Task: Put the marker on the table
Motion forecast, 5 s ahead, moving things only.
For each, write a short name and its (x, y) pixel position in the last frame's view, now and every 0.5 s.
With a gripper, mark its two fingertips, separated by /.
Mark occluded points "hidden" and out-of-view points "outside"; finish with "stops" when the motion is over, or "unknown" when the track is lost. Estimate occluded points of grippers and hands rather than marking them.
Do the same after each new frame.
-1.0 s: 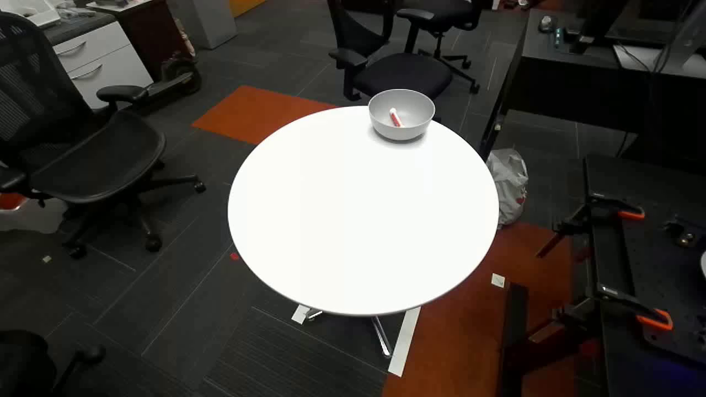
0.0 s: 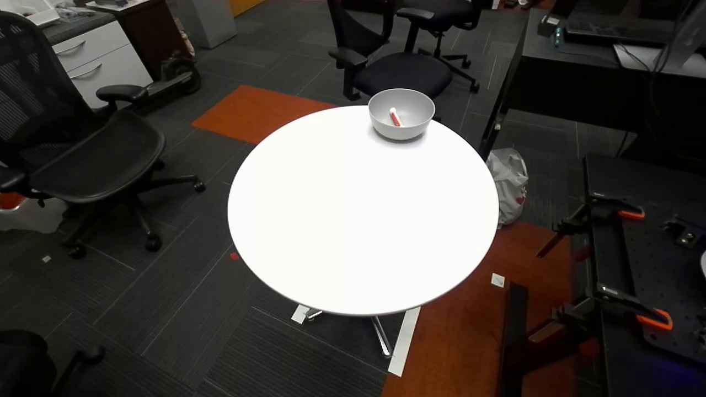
red and white marker: (397, 120) (397, 120) (397, 120) (397, 120) (397, 120) (397, 120) (397, 120) (397, 120) (398, 117) (400, 108) (402, 99)
gripper: (554, 3)/(543, 32) (499, 13)/(482, 36) (463, 41)/(436, 59) (432, 64)/(403, 77) (420, 85)/(390, 95) (420, 99)/(389, 107) (416, 105)/(386, 113) (414, 110)/(385, 119) (406, 117)/(389, 122) (399, 115)/(393, 117) (392, 86)/(386, 88)

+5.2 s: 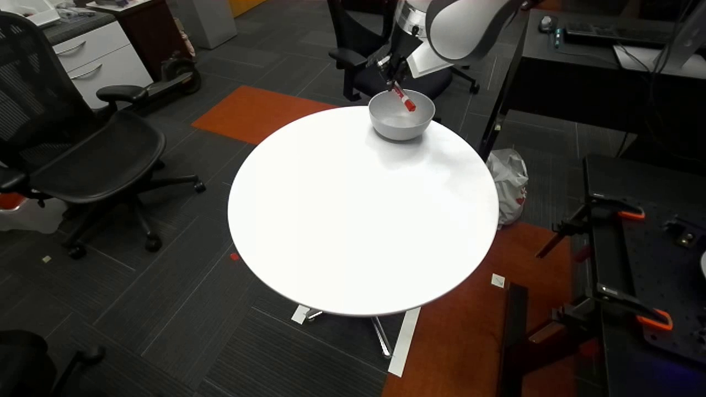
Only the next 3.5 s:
red and white marker: (403, 96) (406, 122) (410, 149) (412, 171) (410, 177) (405, 178) (402, 183) (402, 183)
gripper: (395, 84)/(389, 86) (406, 107)/(400, 111) (405, 139)/(401, 146) (394, 170)/(393, 178) (395, 174)/(396, 181) (390, 175)/(390, 182) (381, 144)/(384, 167) (382, 102)/(387, 138)

